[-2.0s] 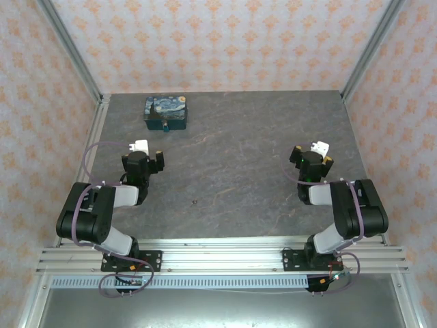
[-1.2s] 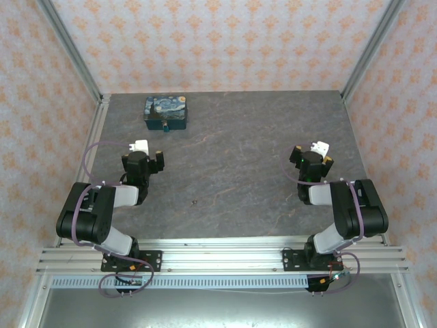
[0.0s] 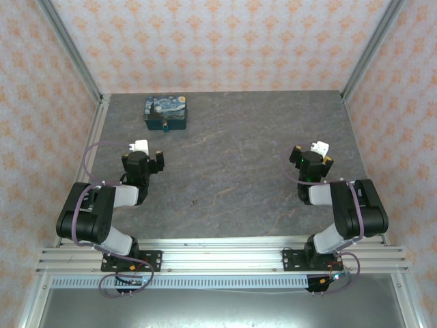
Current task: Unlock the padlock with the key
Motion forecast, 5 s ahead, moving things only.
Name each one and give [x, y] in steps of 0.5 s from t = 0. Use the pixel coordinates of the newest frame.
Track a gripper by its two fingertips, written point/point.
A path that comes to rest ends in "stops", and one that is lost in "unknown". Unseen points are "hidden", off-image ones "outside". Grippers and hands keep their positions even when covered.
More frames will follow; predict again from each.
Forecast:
blue Starry Night tin box: [165, 113] [165, 113] [165, 113] [180, 124] [197, 138] [212, 150] [212, 147] [214, 143] stops
small teal padlock: [165, 127] [165, 127] [165, 127] [179, 139] [196, 154] [210, 165] [211, 164] [213, 160] stops
robot's left gripper: [133, 155]/[156, 153] [123, 116]/[148, 110] [136, 99]/[153, 90] [152, 107]/[164, 100] [181, 132]/[194, 124] [187, 135]/[202, 127] [177, 146]/[191, 139] [191, 138]/[204, 132] [167, 146]/[183, 142] [178, 193]/[186, 191] [194, 198]/[199, 197]
robot's right gripper: [301, 148]/[324, 157] [300, 99]/[318, 109] [243, 109]/[259, 117] [233, 112]/[248, 120] [230, 138]/[245, 146] [233, 136]/[247, 145] [230, 145]/[240, 152] [226, 135]/[237, 142] [241, 133]/[255, 141] [224, 168]/[239, 172] [227, 174]/[242, 178]

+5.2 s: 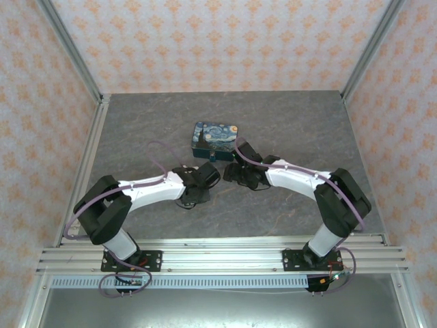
robot's left gripper: [195, 198]/[199, 197] [193, 199]/[199, 198] [189, 198]/[195, 196] [191, 202]/[196, 201] [195, 202]/[196, 202] [189, 200]/[189, 200] [193, 196]/[194, 196] [197, 186]/[197, 186] [201, 182]/[201, 182] [204, 182]/[204, 182] [207, 182]/[207, 182]
robot's right gripper: [228, 176]/[244, 180] [229, 175]/[244, 180] [229, 175]/[244, 180] [229, 175]/[244, 180] [228, 176]/[244, 180] [226, 179]/[240, 184] [218, 179]/[230, 185] [213, 168]/[221, 172] [211, 170]/[217, 174] [208, 175]/[215, 178] [209, 176]/[212, 177]

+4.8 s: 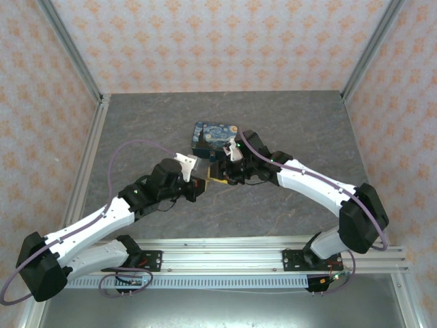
small metal key: [207, 180] [208, 180] hidden hidden [210, 171] [210, 172] [209, 170] stops
robot's left gripper: [206, 182]/[206, 182] [207, 182]/[207, 182] [189, 177]/[200, 182] [206, 174]/[213, 179] [208, 170]/[211, 172] [209, 171]/[209, 171] [206, 171]/[206, 171] stops
robot's right gripper: [208, 176]/[214, 178] [210, 177]/[211, 177] [221, 164]/[222, 164] [212, 169]/[212, 169] [210, 166]/[210, 166] [211, 167]/[211, 166] [211, 161]/[215, 160] [209, 166]/[209, 166] stops

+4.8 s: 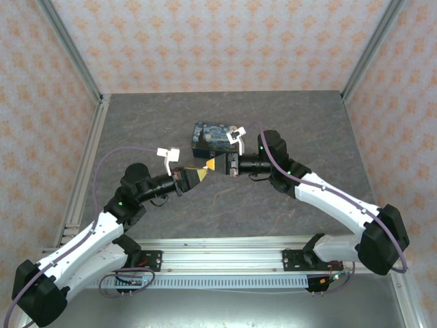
small metal key: [206, 169] [206, 169] [205, 169] [205, 169] [205, 170] [203, 171] [197, 172] [186, 172] [178, 163] [180, 161] [181, 162]
robot's left gripper: [205, 171]/[206, 172] [199, 168]/[202, 169] [201, 167]/[204, 168] [202, 169]/[204, 170] [203, 169]/[204, 170] [201, 171]/[201, 171] [192, 173]/[193, 173] [183, 175]/[183, 175] [177, 165]/[177, 165] stops
robot's right gripper: [208, 164]/[208, 164] [207, 165]/[207, 165] [207, 165]/[207, 165] [206, 165]/[206, 165] [206, 165]/[206, 165] [205, 166]/[205, 166] [217, 161]/[227, 162] [216, 163]/[227, 163] [209, 159]/[221, 159] stops

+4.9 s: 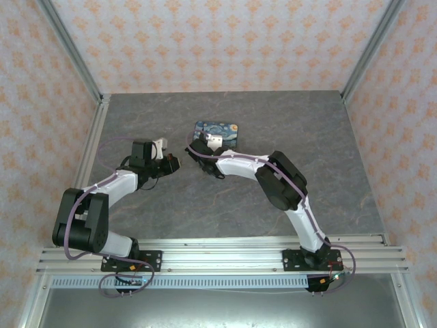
blue Starry Night tin box: [215, 140] [215, 139] [215, 140] [213, 148] [209, 152] [208, 153] [206, 152] [206, 152] [206, 151] [205, 149] [204, 147]
small metal key: [181, 161] [184, 163] [186, 166] [189, 175] [191, 180] [193, 179] [193, 178] [183, 182] [178, 184] stops
robot's left gripper: [179, 163]/[179, 163] [180, 164]/[180, 164] [184, 167]/[184, 167] [186, 176]/[186, 176] [187, 184]/[187, 184] [191, 183]/[191, 183] [191, 181]/[191, 181] [180, 184]/[180, 184] [176, 186]/[176, 186] stops
robot's right gripper: [208, 158]/[219, 158] [211, 155]/[215, 155] [212, 156]/[214, 156] [210, 166]/[212, 166] [208, 171]/[209, 171] [208, 167]/[209, 168] [206, 167]/[206, 167] [200, 169]/[209, 169] [202, 170]/[213, 169] [198, 166]/[208, 166] [200, 165]/[207, 165]

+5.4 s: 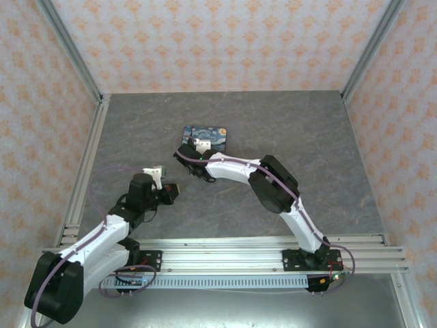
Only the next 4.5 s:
blue Starry Night tin box: [203, 145] [204, 143] [205, 141] [205, 141] [206, 137] [208, 134] [215, 139] [216, 148] [218, 149] [220, 148]
small metal key: [180, 186] [185, 182] [190, 178] [190, 178] [190, 178] [190, 178] [187, 178] [193, 180] [201, 176] [210, 170]
robot's left gripper: [178, 187]/[178, 187] [185, 185]/[185, 185] [188, 179]/[188, 179] [187, 180]/[187, 180] [187, 180]/[187, 180] [187, 180]/[187, 180] [184, 180]/[184, 180] [190, 184]/[190, 184] [200, 182]/[200, 182] [207, 172]/[207, 172]
robot's right gripper: [204, 163]/[204, 163] [204, 160]/[205, 160] [202, 159]/[213, 158] [199, 158]/[211, 158] [199, 157]/[209, 157] [202, 154]/[203, 154] [212, 158]/[212, 158] [210, 163]/[210, 163] [215, 165]/[216, 165] [220, 166]/[220, 166]

